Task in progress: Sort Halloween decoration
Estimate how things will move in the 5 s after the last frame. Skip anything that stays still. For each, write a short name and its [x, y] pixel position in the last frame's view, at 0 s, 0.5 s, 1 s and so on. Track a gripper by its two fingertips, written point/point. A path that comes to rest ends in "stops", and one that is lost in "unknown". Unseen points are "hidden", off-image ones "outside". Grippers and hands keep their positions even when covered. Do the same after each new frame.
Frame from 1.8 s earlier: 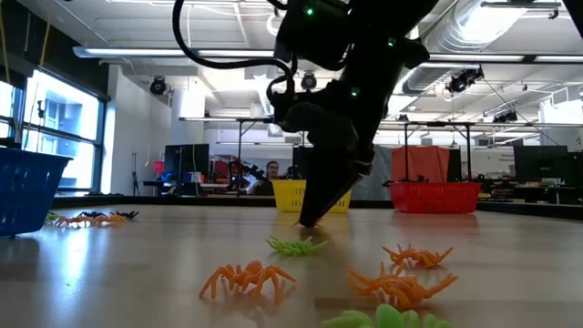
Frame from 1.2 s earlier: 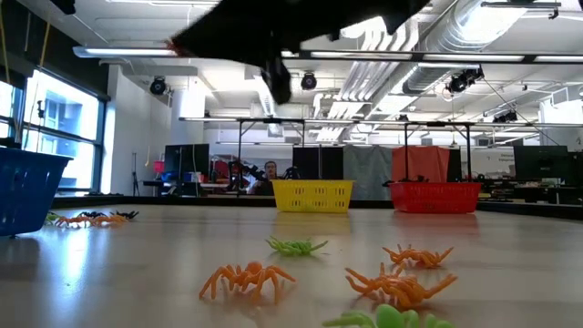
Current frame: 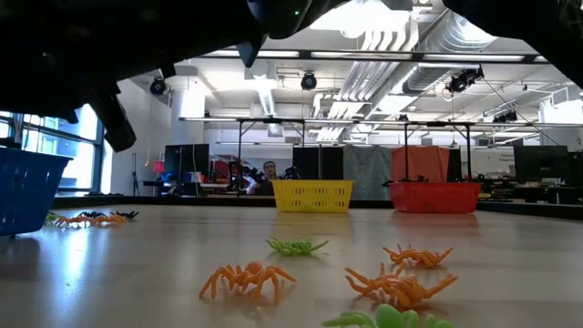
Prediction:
robot's right gripper: outside outside outside outside outside [228, 169]/[235, 162] [383, 188]/[377, 179] [413, 205]/[403, 194] [400, 239]/[389, 222] [426, 278]/[409, 256] [418, 280]/[413, 274]

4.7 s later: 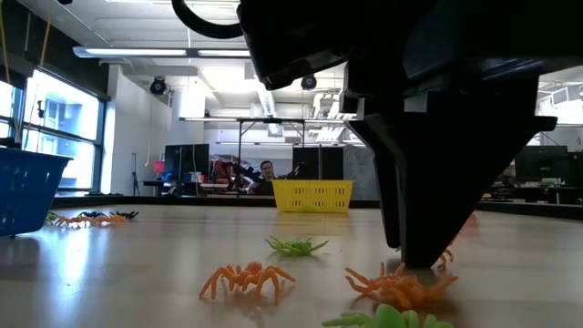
orange toy spider: [418, 257] [419, 233] [337, 126] [80, 16] hidden hidden hidden hidden hidden hidden hidden
robot's right gripper: [424, 284]/[406, 260] [418, 273]/[417, 271] [366, 136]/[366, 136] outside outside outside outside [384, 56]/[383, 80] [344, 146]/[348, 186] [393, 226]/[391, 238] [378, 269]/[381, 281]

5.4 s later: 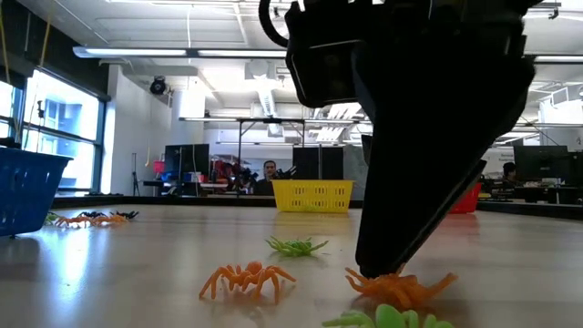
orange toy spider: [401, 287] [396, 222] [391, 156] [181, 47] hidden hidden hidden hidden hidden hidden hidden
robot's left gripper: outside outside outside outside outside outside outside [62, 53]/[58, 47] [105, 143]/[101, 142] [128, 184]/[126, 183] [135, 193]/[134, 193]
robot's right gripper: [391, 303]/[392, 309] [412, 311]/[412, 311] [365, 183]/[365, 183] [140, 29]/[140, 29] outside outside outside [158, 56]/[171, 81] [344, 34]/[346, 53] [348, 83]/[352, 94] [350, 117]/[354, 135]

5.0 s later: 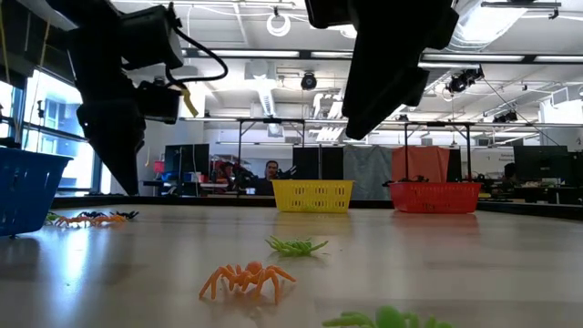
black toy spider: [125, 215] [132, 214] [138, 213] [187, 145] [279, 87] [351, 96] [388, 123] [404, 150] [411, 160] [417, 175] [419, 179]
robot's left gripper: [135, 193]/[134, 193] [128, 228]/[126, 230] [125, 225]/[125, 225] [189, 148]/[189, 148] [279, 86]/[279, 86] [349, 95]/[349, 95] [385, 122]/[385, 122] [402, 148]/[402, 148] [408, 145]/[408, 144] [410, 143]/[417, 139] [386, 134]/[389, 130]
robot's right gripper: [350, 117]/[354, 135] [353, 118]/[356, 136] [351, 116]/[353, 135] [361, 112]/[364, 131] [427, 85]/[431, 104] [511, 88]/[516, 98] outside outside outside outside [554, 92]/[566, 89]

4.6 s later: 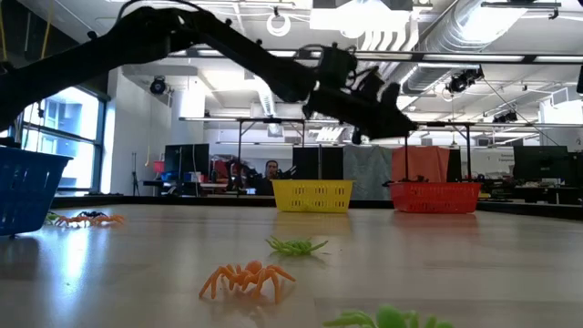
robot's left gripper: [408, 133]/[414, 128] [366, 136]/[368, 132] [305, 75]/[303, 69] [226, 60]/[225, 50] [232, 56]/[232, 45] [238, 39]/[238, 25] [237, 41]/[237, 28] [238, 43]/[239, 30] [236, 41]/[237, 28] [208, 55]/[210, 46] outside
robot's right gripper: outside [530, 92]/[541, 89] [469, 143]/[477, 142] [489, 162]/[491, 164] outside outside outside outside [498, 158]/[498, 158] [346, 83]/[346, 83] [300, 8]/[300, 8]

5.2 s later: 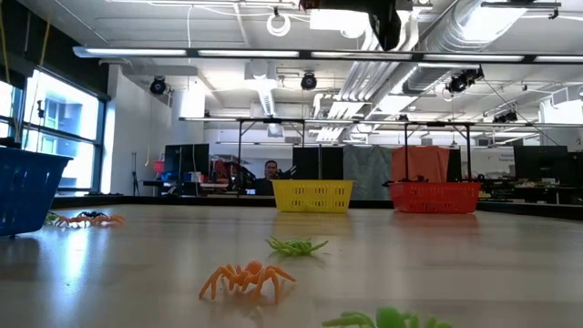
robot's left gripper: outside outside outside outside outside outside outside outside outside outside [18, 101]/[13, 95]
robot's right gripper: outside outside outside outside outside outside outside [369, 48]/[373, 61] [384, 60]/[389, 71] stops

